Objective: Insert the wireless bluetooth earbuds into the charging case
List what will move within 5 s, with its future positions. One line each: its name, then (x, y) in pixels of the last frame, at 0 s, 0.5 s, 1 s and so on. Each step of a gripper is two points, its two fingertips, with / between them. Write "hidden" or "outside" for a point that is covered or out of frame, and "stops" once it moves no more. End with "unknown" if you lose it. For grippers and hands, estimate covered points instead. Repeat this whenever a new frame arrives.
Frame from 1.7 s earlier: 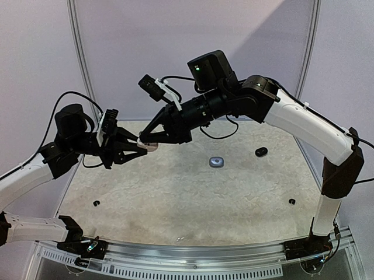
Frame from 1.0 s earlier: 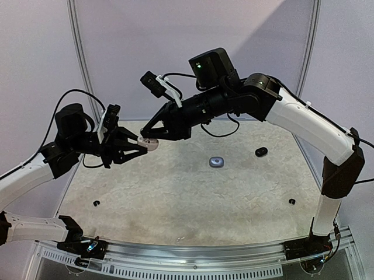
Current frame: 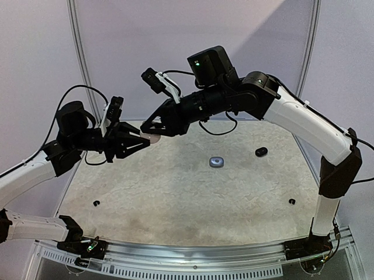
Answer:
pink charging case: (150, 135) (152, 129) (154, 124) (153, 121) (152, 113) (141, 116) (133, 121) (127, 127) (126, 129) (129, 129) (129, 130)
pink earbud: (145, 132) hidden hidden (159, 136) (173, 246) (174, 249) (175, 249) (175, 249) hidden hidden hidden
robot's left gripper: (150, 138)/(149, 143) (152, 134)/(151, 137) (155, 129)/(154, 131) (154, 126)/(153, 128) (153, 119)/(153, 121) (139, 118)/(140, 119) (134, 130)/(135, 132) (126, 132)/(127, 134) (125, 135)/(127, 138) (129, 135)/(131, 138) (129, 135)/(131, 138)
robot's right gripper: (143, 129)/(147, 125) (145, 124)/(149, 120) (143, 118)/(149, 113) (141, 115)/(149, 109) (144, 107)/(154, 102) (186, 110)/(197, 107) (178, 211)/(191, 204) (173, 236)/(185, 229) (165, 253)/(174, 248) (165, 248)/(172, 244) (179, 244)/(192, 238)

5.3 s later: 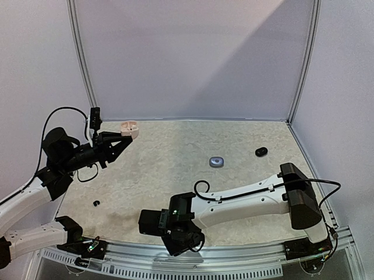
robot's right gripper: (177, 249)/(188, 244) (182, 251)/(186, 249) (186, 245)/(189, 243) (198, 225)/(199, 222) (205, 231)/(203, 225) (203, 225)/(198, 214) (180, 202)/(184, 198) (190, 211)/(191, 211) (194, 219)/(195, 219) (198, 228)/(199, 228) (194, 234)/(195, 233)

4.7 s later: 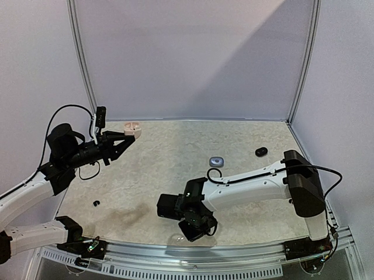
pink charging case: (133, 130) (133, 130) (132, 130) (132, 129) (132, 129) (131, 125) (127, 114) (122, 113) hidden hidden hidden
robot's left gripper: (132, 136)/(134, 138) (132, 136)/(134, 138) (132, 135)/(133, 137) (132, 135)/(133, 137) (132, 135)/(133, 137) (132, 133)/(133, 136) (128, 119)/(130, 124) (122, 115)/(125, 119) (122, 115)/(125, 120) stops
robot's right gripper: (199, 235)/(199, 234) (188, 221)/(200, 216) (199, 220)/(212, 218) (199, 225)/(209, 223) (201, 226)/(205, 225) (190, 196)/(194, 195) (148, 98)/(153, 96) (114, 107)/(117, 104) (114, 103)/(118, 100) (116, 105)/(119, 102) (118, 106)/(121, 103)

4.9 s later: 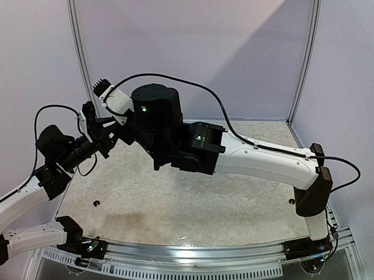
robot's left gripper: (123, 117)/(126, 122) (124, 118)/(127, 122) (124, 120)/(127, 124) (124, 120)/(128, 124) (125, 121)/(128, 126) (125, 121)/(128, 125) (125, 121)/(128, 125) (126, 123)/(129, 126) (127, 124)/(130, 127) stops
robot's right gripper: (118, 106)/(121, 103) (114, 105)/(118, 102) (117, 110)/(120, 106) (118, 110)/(120, 107) (118, 114)/(121, 110) (119, 116)/(124, 111) (119, 115)/(123, 111) (118, 114)/(123, 108) (118, 114)/(124, 107) (117, 115)/(125, 107) (115, 118)/(126, 107)

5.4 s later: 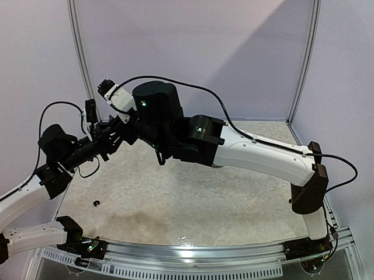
pink charging case: hidden hidden (137, 138) (139, 141) (142, 133) (146, 127) (151, 122) (153, 118) (177, 128) (199, 159) (201, 181)
robot's left gripper: (128, 124)/(130, 126) (129, 124)/(131, 127) (137, 143)/(138, 150) (139, 141)/(140, 148) (143, 137)/(143, 142) (146, 126)/(144, 129) (153, 125)/(151, 127) (154, 125)/(152, 127) (152, 126)/(157, 130) (134, 142)/(150, 145) (132, 141)/(148, 143)
robot's right gripper: (112, 117)/(127, 101) (109, 104)/(127, 87) (142, 98)/(159, 88) (130, 144)/(143, 131) (156, 141)/(180, 120) (158, 116)/(169, 105) (153, 119)/(157, 111) (150, 121)/(152, 119) (160, 122)/(162, 120) (199, 169)/(202, 170) (197, 177)/(205, 181)

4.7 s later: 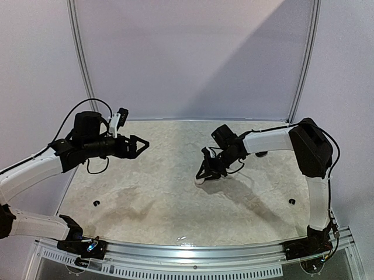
black charging case: (261, 152) (261, 152) (261, 152) (261, 152) (261, 152) (243, 136) (214, 111) (186, 87) (171, 78) (165, 79) (160, 80)
robot's left gripper: (132, 142)/(148, 144) (132, 141)/(149, 142) (130, 131)/(146, 135) (121, 127)/(137, 131) (118, 130)/(134, 133) (117, 129)/(133, 133) (120, 125)/(134, 128) (146, 95)/(158, 105) (157, 82)/(166, 89) (157, 77)/(163, 81) (156, 78)/(160, 81)
robot's right gripper: (198, 177)/(201, 179) (197, 171)/(214, 175) (233, 145)/(255, 141) (261, 135)/(279, 143) (259, 148)/(271, 156) (261, 151)/(267, 155) (249, 134)/(255, 140) (192, 67)/(199, 75) (162, 67)/(171, 73) (155, 67)/(163, 73) (152, 68)/(163, 74)

